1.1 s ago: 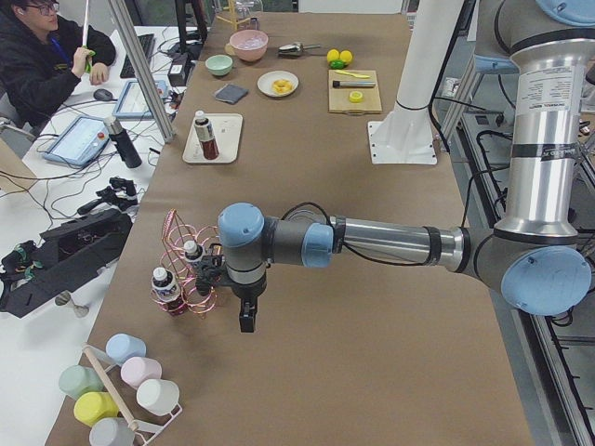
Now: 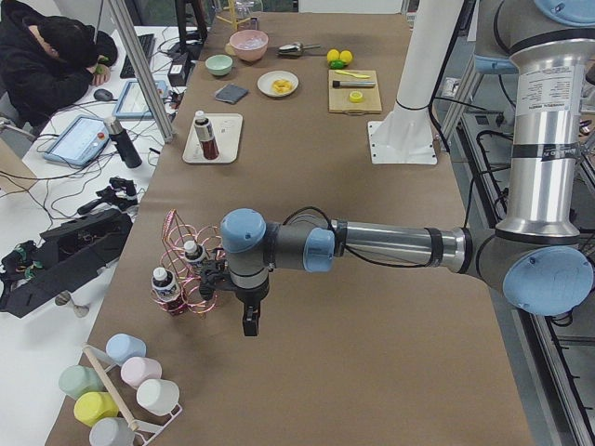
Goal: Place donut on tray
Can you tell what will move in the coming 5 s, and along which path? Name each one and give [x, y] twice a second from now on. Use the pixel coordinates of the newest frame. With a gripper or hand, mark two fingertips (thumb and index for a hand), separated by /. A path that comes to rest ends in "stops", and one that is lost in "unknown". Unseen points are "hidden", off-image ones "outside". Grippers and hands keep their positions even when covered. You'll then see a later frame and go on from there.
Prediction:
white plate with yellow donut: [278, 84] [278, 84] [278, 84] [278, 84] [278, 84] [278, 84] [278, 84] [278, 84] [277, 85] [276, 86] [266, 87]
right gripper: outside outside outside outside [279, 41]/[279, 38] [278, 62]/[278, 59] [278, 73]/[278, 69] [279, 76]/[279, 73] [279, 75]/[279, 73] [279, 75]/[279, 73] [271, 76]/[271, 74]
hand on the left: [94, 65]/[98, 68] [95, 63]/[100, 65] [96, 61]/[102, 62] [97, 60]/[103, 61] [97, 61]/[102, 64] [96, 55]/[105, 59] stops

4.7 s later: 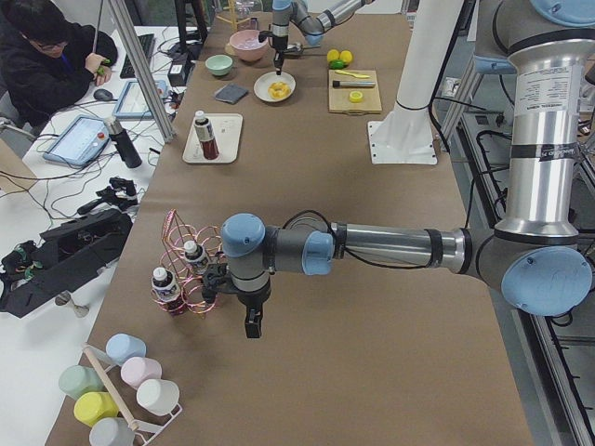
white plate with yellow donut: [275, 86] [261, 88] [242, 94] [220, 109] [211, 119] [211, 125] stops
right gripper: [279, 74]/[279, 72] [266, 77]/[266, 75] [249, 83]/[249, 81] [228, 96]/[228, 95] [220, 106]/[221, 104] [217, 106]/[223, 103] [227, 87]/[236, 84] [246, 59]/[253, 57] [272, 40]/[275, 38] [287, 29]/[288, 26] outside
hand on the left: [97, 55]/[108, 60] [97, 55]/[108, 60] [98, 56]/[109, 60] [95, 54]/[107, 63] [90, 51]/[102, 59] [90, 51]/[102, 58] [89, 49]/[102, 58] [87, 46]/[100, 57] stops

